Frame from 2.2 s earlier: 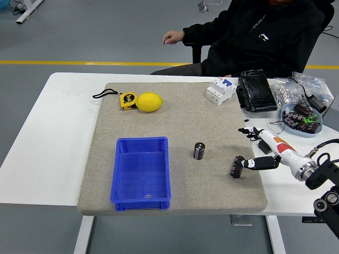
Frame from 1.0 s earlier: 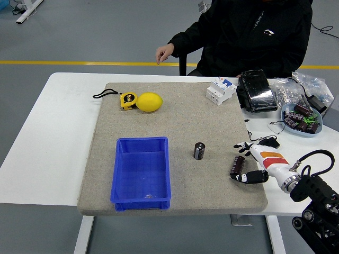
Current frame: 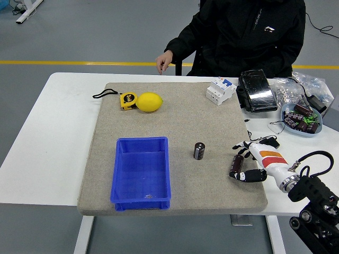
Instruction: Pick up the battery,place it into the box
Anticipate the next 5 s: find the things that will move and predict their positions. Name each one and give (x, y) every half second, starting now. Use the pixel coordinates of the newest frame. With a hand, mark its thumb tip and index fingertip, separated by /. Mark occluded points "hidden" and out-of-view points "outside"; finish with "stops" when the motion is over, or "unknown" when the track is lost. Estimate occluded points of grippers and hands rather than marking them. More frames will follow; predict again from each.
dark cylindrical battery: (236, 166) (236, 167) (232, 165) (191, 149) (164, 149) (151, 158) (153, 166) stops
five-fingered robot hand: (230, 174)/(233, 148) (229, 176)/(234, 155) (226, 174)/(230, 153) (186, 161)/(188, 137) (160, 162)/(155, 130) (147, 164)/(138, 122) (160, 160)/(149, 117) (186, 156)/(172, 124) (195, 160)/(182, 132) (199, 162)/(189, 137) (200, 163)/(193, 140)

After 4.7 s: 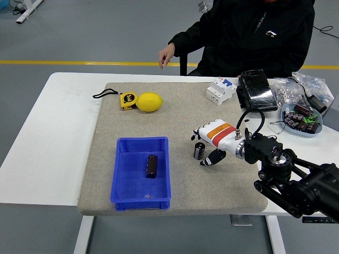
five-fingered robot hand: (201, 164)/(192, 139) (200, 162)/(193, 141) (201, 161)/(195, 143) (201, 160)/(196, 144) (201, 160)/(197, 145) (201, 159)/(197, 144) (201, 158)/(197, 144) (201, 157)/(197, 143) (201, 157)/(198, 145) (200, 156)/(197, 144) (196, 157)/(193, 147)
human hand: (165, 65)/(162, 69) (163, 65)/(160, 67) (162, 66)/(158, 69) (164, 69)/(160, 73) (165, 74)/(161, 75) (168, 75)/(161, 77) (169, 76)/(162, 78) (169, 75)/(162, 77) (167, 71)/(162, 75) (166, 67)/(161, 72) (166, 65)/(161, 69)

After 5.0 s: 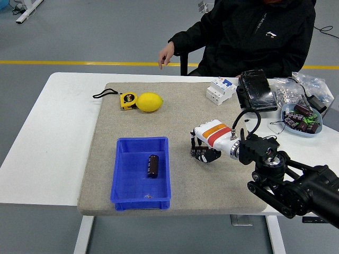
five-fingered robot hand: (196, 157)/(193, 147) (199, 158)/(197, 147) (199, 159)/(198, 148) (199, 160)/(199, 148) stops
human hand: (166, 65)/(161, 69) (166, 66)/(161, 70) (167, 70)/(162, 75) (169, 75)/(162, 77) (170, 76)/(163, 78) (171, 76)/(163, 78) (171, 76)/(163, 78) (170, 75)/(162, 77) (167, 74)/(161, 76) (165, 70)/(161, 74) (165, 67)/(160, 71)

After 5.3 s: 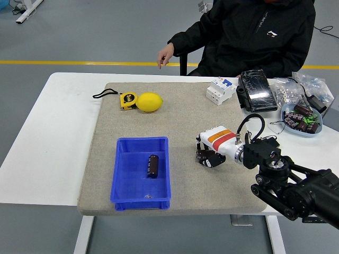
dark cylindrical battery: (206, 155) (206, 155) (206, 152) (203, 145) (181, 136) (157, 143) (137, 161) (131, 184) (139, 185) (137, 185) (132, 184)
five-fingered robot hand: (200, 161)/(199, 150) (201, 161)/(199, 149) (202, 159)/(199, 147) (199, 153)/(195, 140) (178, 145)/(173, 131) (154, 152)/(148, 139) (135, 170)/(128, 157) (138, 162)/(119, 132) (171, 125)/(165, 91) (214, 102)/(223, 85) (244, 108)/(240, 106)
human hand: (164, 65)/(160, 69) (165, 62)/(160, 66) (165, 59)/(161, 64) (166, 57)/(161, 61) (166, 56)/(162, 61) (165, 60)/(161, 65) (165, 66)/(160, 71) (167, 74)/(162, 76) (152, 53)/(149, 57) (153, 81)/(145, 85) (142, 171)/(128, 174)

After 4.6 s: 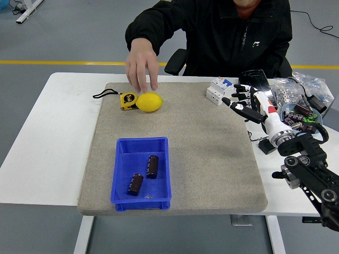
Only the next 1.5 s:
dark cylindrical battery: (136, 185) (131, 184) (136, 172) (141, 164)
five-fingered robot hand: (222, 99)/(234, 86) (249, 110)/(242, 111) (255, 111)/(247, 114) (260, 112)/(252, 116)
human hand: (155, 89)/(144, 94) (139, 191)/(124, 194) (151, 175)/(134, 181) (162, 163)/(142, 171)

